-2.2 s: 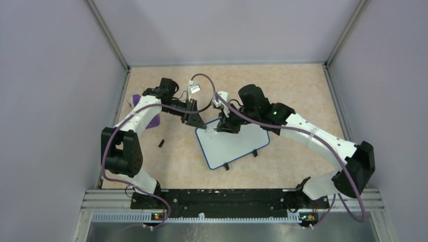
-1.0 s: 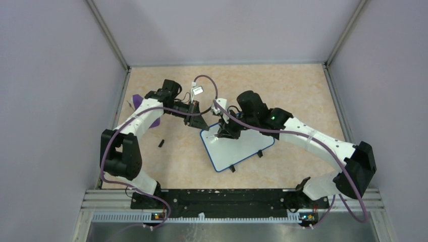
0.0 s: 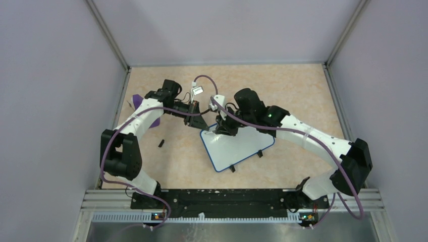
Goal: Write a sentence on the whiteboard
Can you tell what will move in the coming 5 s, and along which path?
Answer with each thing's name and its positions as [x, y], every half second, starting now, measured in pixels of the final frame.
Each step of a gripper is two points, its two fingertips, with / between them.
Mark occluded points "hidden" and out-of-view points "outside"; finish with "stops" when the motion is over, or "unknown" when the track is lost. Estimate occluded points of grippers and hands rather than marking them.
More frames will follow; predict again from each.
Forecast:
robot's right gripper: [215, 131]/[216, 130] [217, 136]/[217, 134] [217, 141]/[218, 140] [215, 135]/[215, 133] [215, 132]/[215, 130] [216, 130]/[216, 129] [218, 132]/[219, 130] [217, 135]/[217, 133] [217, 135]/[218, 133] [220, 136]/[221, 135] [217, 140]/[218, 139]

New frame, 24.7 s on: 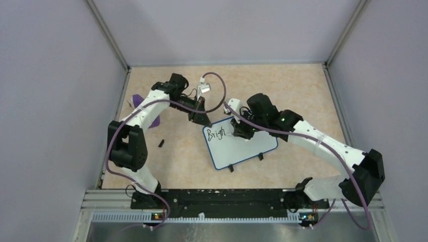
white marker pen: [235, 134] [237, 133] [237, 130] [237, 129] [237, 128] [237, 126] [236, 126] [238, 130] [239, 131] [241, 130] [243, 128]
robot's right gripper: [234, 133]/[235, 131] [236, 133]/[237, 131] [236, 130]/[236, 129] [234, 128]/[235, 126] [237, 127]/[237, 125] [235, 125]/[235, 123] [234, 124]/[235, 122] [237, 130]/[237, 129] [238, 131]/[239, 129] stops

